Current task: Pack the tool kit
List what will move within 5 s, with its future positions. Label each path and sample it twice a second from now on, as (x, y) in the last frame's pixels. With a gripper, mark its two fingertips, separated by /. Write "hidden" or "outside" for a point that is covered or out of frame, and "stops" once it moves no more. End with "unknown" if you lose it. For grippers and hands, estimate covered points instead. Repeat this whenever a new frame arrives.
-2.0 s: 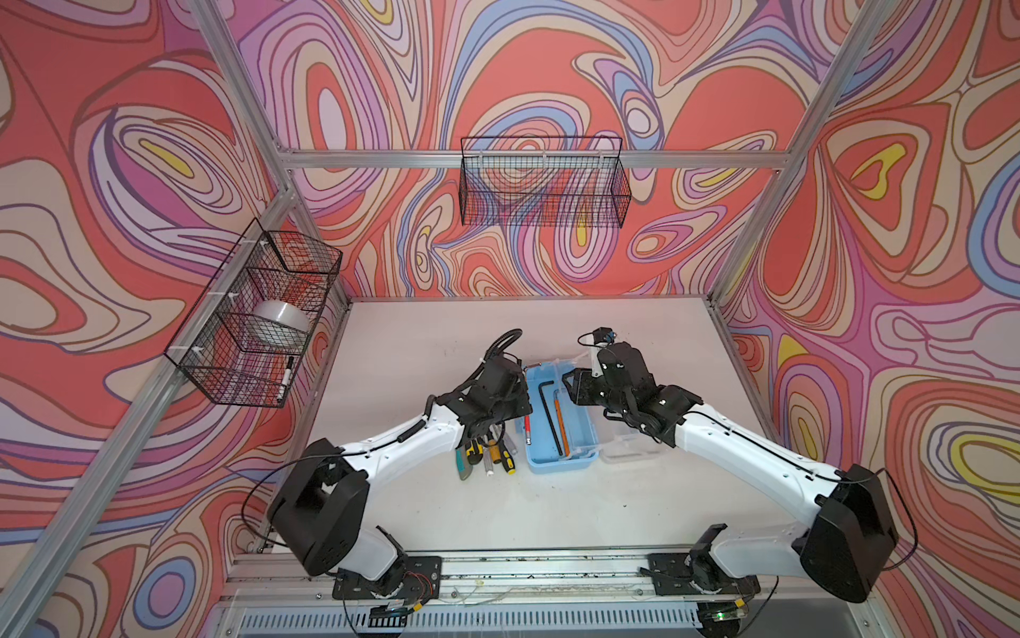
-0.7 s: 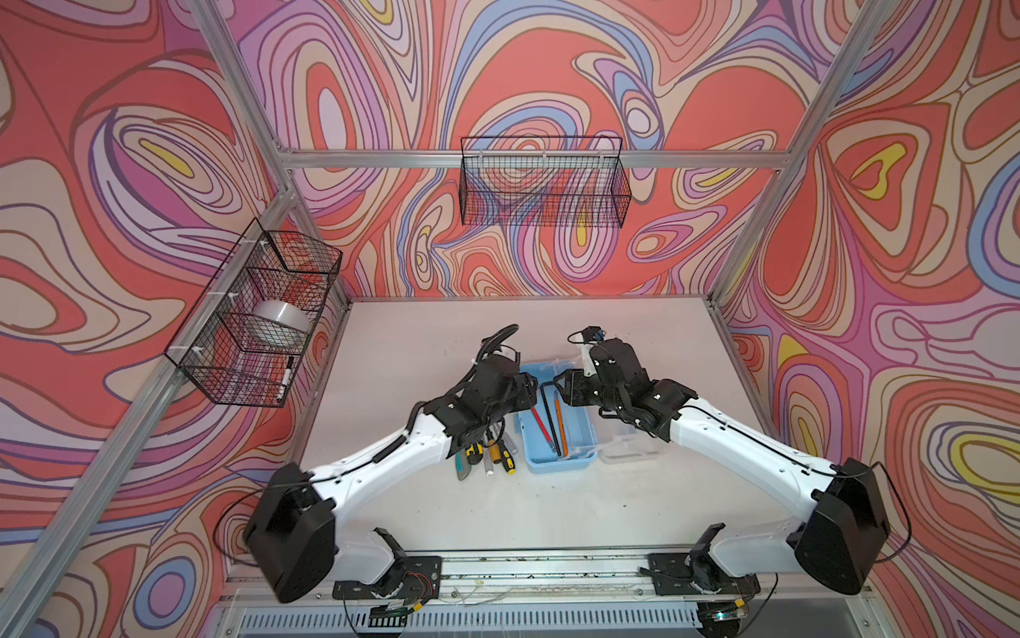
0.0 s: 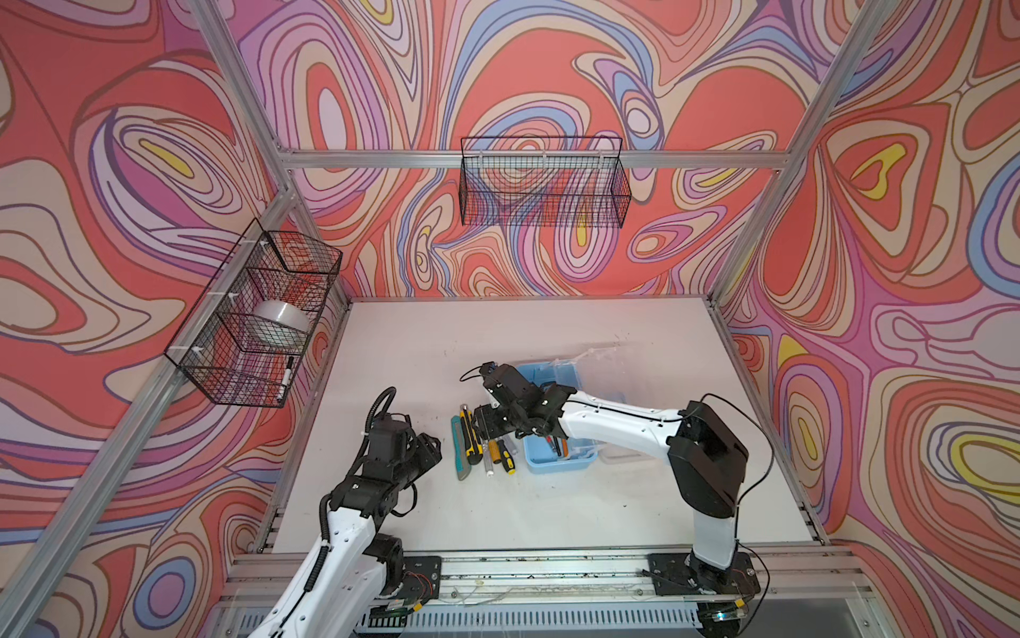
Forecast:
robot's right gripper: (472, 424)/(490, 418) (464, 440)/(479, 434) (461, 440)/(476, 435) (463, 436)/(478, 431) stops

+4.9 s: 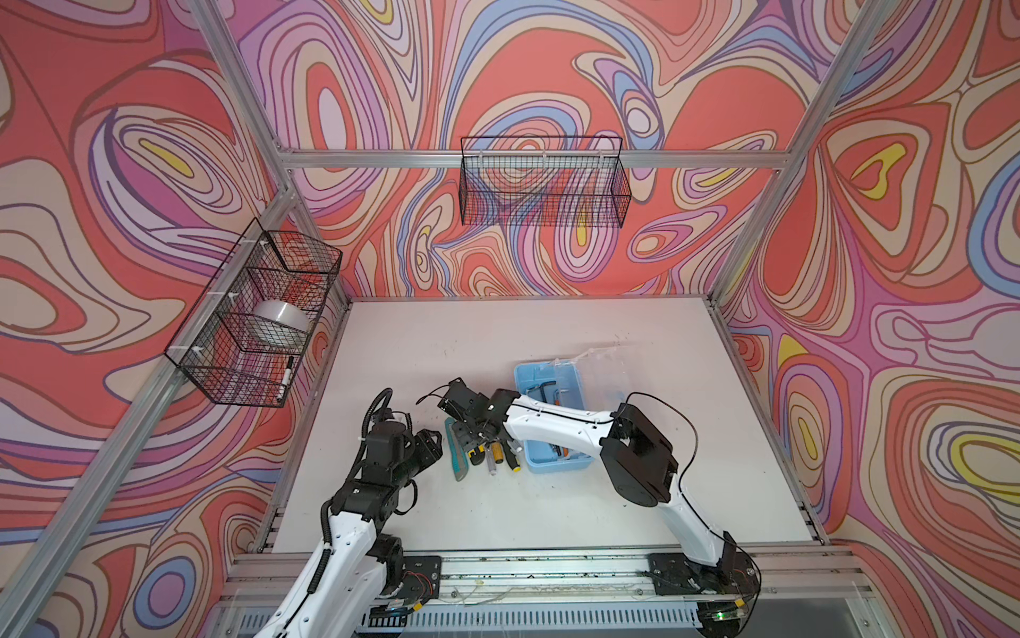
yellow and black utility knife: (470, 437) (470, 437) (471, 437) (476, 433) (486, 423) (517, 404) (573, 408) (588, 412) stops
robot's right gripper: (464, 435)/(480, 426) (464, 439)/(479, 430) (464, 440)/(480, 431) (465, 440)/(477, 433) (467, 438)/(478, 431) (504, 397)/(517, 392) (569, 402)/(582, 400) (568, 403)/(591, 400) (489, 412)/(511, 401) (454, 440)/(475, 426) (450, 452)/(467, 439)

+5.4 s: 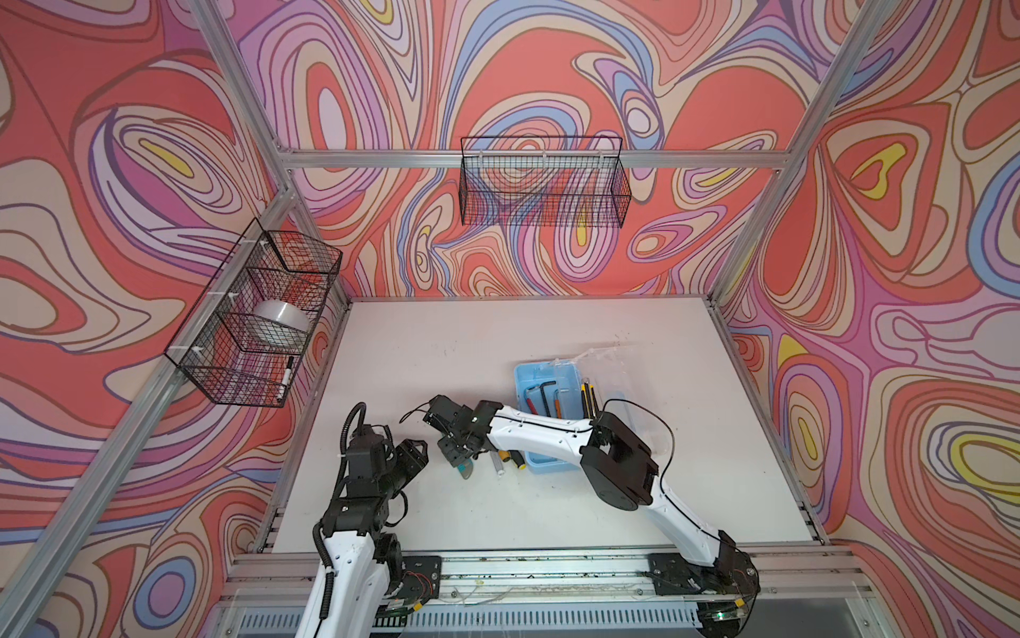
teal utility knife: (456, 448) (458, 448) (460, 447) (464, 446) (469, 445) (469, 445) (469, 445) (469, 445) (473, 438) (524, 417) (566, 408)
robot's right gripper: (449, 452)/(466, 440) (452, 452)/(466, 441) (454, 450)/(465, 442) (458, 447)/(468, 440) (461, 439)/(473, 430) (456, 446)/(471, 434) (461, 448)/(472, 438) (462, 445)/(470, 438) (466, 438)/(474, 432) (504, 400)/(513, 395) (571, 398)/(581, 396)

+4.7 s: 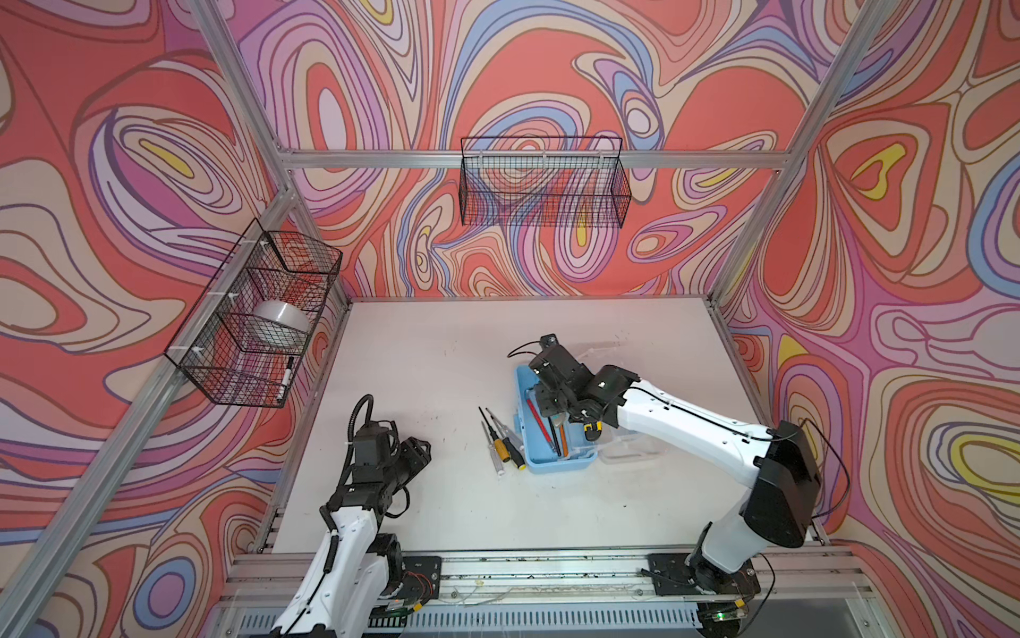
robot's left gripper: (413, 460)/(428, 445) (416, 448)/(431, 435) (428, 441)/(445, 430) (428, 442)/(445, 432) (428, 447)/(444, 437) stops
robot's right gripper: (544, 391)/(554, 388) (576, 401)/(588, 399) (557, 396)/(573, 393) (491, 436)/(504, 429) (485, 443)/(497, 436) (486, 446)/(497, 440) (486, 446)/(495, 442) (487, 455)/(496, 450) (488, 459)/(495, 456) (490, 457)/(494, 455) (574, 384)/(579, 384)

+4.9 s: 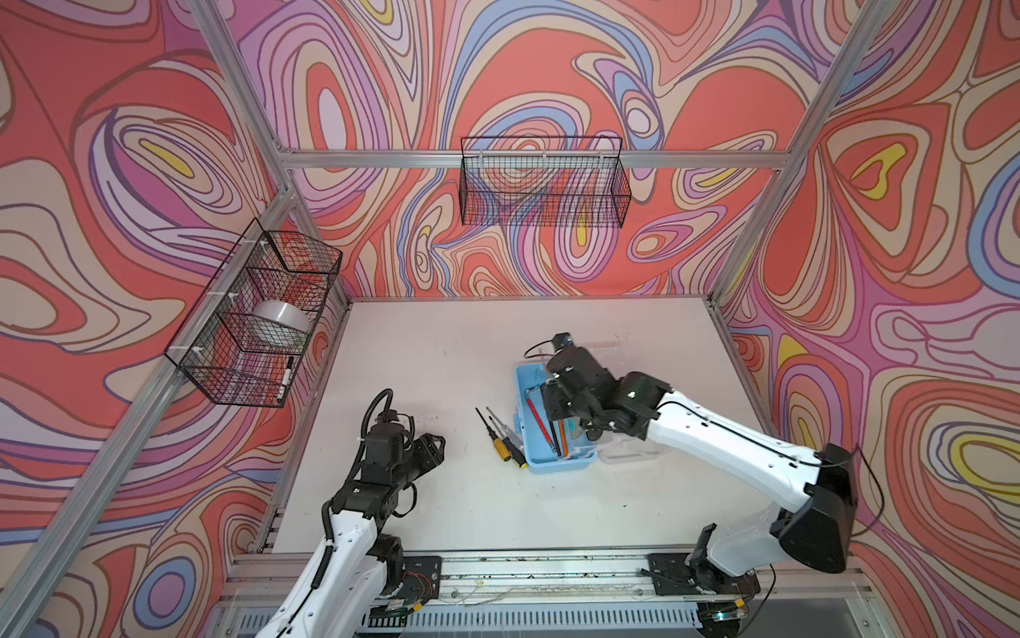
orange-handled screwdriver: (494, 435) (494, 435) (494, 435) (494, 435) (494, 435) (494, 435) (494, 435) (494, 435) hidden hidden (610, 394)
robot's right gripper: (549, 393)/(554, 392) (619, 397)/(624, 397) (610, 401)/(624, 400) (535, 381)/(546, 377) (492, 441)/(501, 436) (487, 443)/(496, 437) (488, 444)/(495, 440) (488, 443)/(493, 441) (532, 394)/(538, 392) (616, 395)/(622, 394) (608, 397)/(622, 395)

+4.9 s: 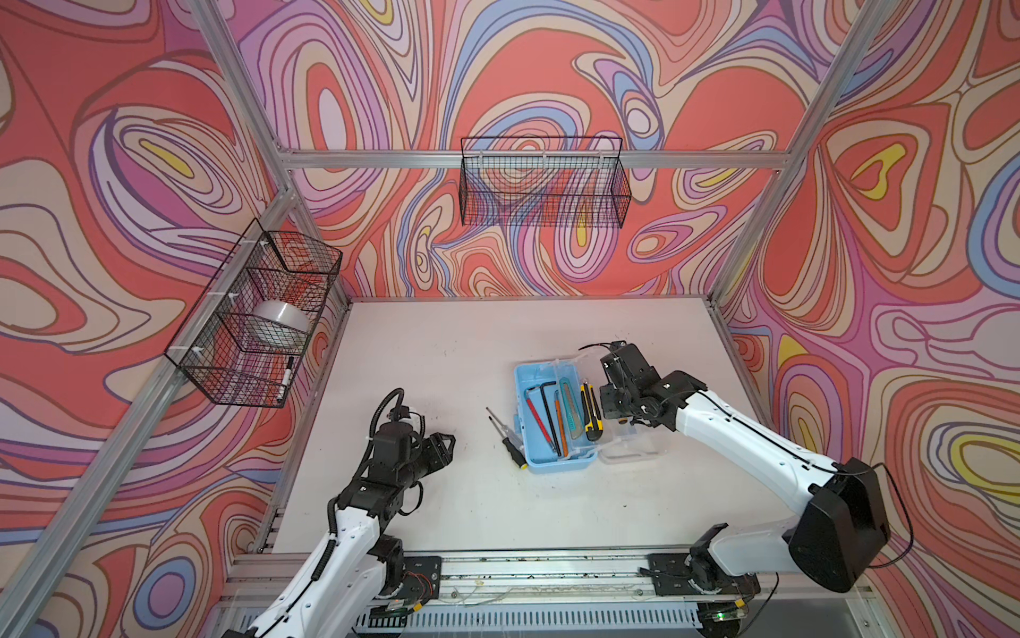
black and yellow screwdriver: (508, 443) (508, 443) (508, 443) (508, 443) (508, 443) (508, 443) (507, 443) (503, 444) (500, 437) (541, 409) (619, 389)
robot's right gripper: (610, 398)/(621, 397) (585, 373)/(598, 370) (510, 423)/(522, 415) (506, 437)/(517, 430) (505, 443)/(515, 436) (503, 446)/(512, 440) (503, 447)/(508, 443) (497, 448)/(502, 444) (496, 446)/(499, 444) (508, 406)/(512, 404) (636, 377)/(640, 377)

